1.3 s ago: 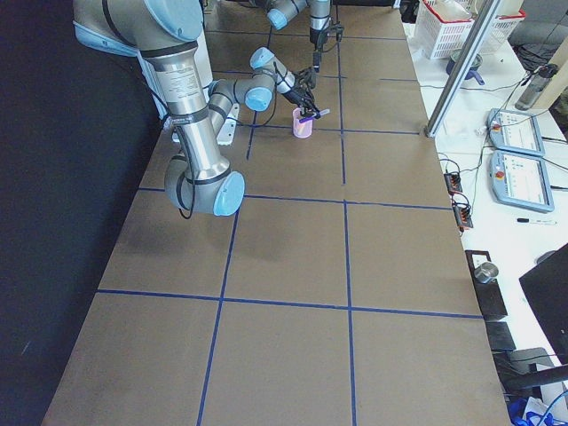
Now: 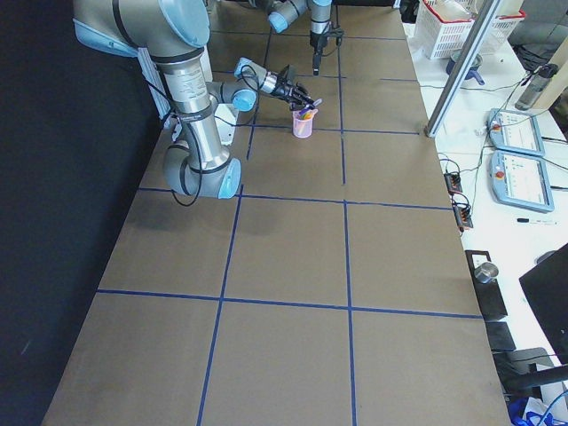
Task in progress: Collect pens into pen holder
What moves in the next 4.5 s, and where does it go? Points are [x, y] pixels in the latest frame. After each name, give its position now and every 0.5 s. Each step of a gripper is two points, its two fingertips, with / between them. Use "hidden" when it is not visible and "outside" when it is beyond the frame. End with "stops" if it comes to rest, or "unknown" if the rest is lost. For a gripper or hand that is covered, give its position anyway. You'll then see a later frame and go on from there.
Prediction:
purple pen: [311, 107] [309, 112] [307, 116] [304, 121] stops
robot's left gripper: [317, 66]/[315, 76] [317, 66]/[315, 76] [317, 65]/[315, 75] [319, 62]/[317, 72] [331, 45]/[327, 55] [340, 15]/[334, 24] outside/[332, 1] outside outside outside
robot's right gripper: [315, 105]/[314, 108] [313, 99]/[311, 111] [312, 95]/[310, 111] [315, 108]/[314, 123] [329, 127]/[333, 144] [334, 183]/[345, 203] [310, 243]/[322, 270] [285, 269]/[289, 301] [284, 270]/[285, 302] [284, 270]/[284, 302]

